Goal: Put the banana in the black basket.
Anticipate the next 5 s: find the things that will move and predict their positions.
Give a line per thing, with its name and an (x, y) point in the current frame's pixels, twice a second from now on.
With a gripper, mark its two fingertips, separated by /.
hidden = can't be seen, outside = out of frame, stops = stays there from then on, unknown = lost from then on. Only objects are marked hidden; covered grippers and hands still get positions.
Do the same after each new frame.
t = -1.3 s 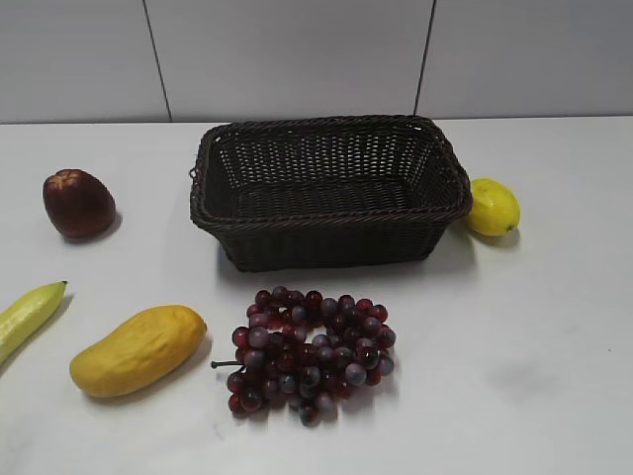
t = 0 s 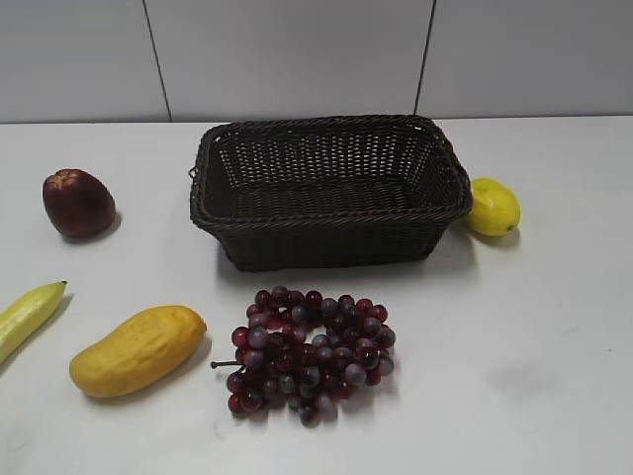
yellow banana: (12, 330) (12, 330) (12, 330) (12, 330) (12, 329) (10, 326) (11, 327) (6, 178) (4, 34) (101, 8) (270, 14)

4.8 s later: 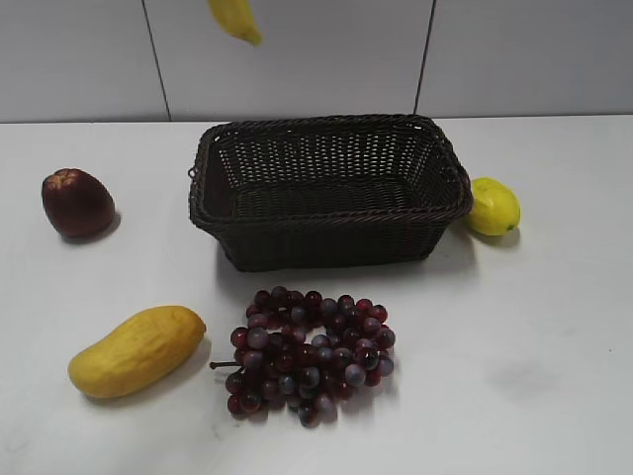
yellow banana: (228, 2) (331, 33) (341, 137) (331, 190) (315, 196) stops
black robot gripper: outside (347, 33)/(318, 24) (346, 94)/(320, 80) (274, 91)/(241, 83) (150, 69)/(106, 67) outside outside outside outside outside outside

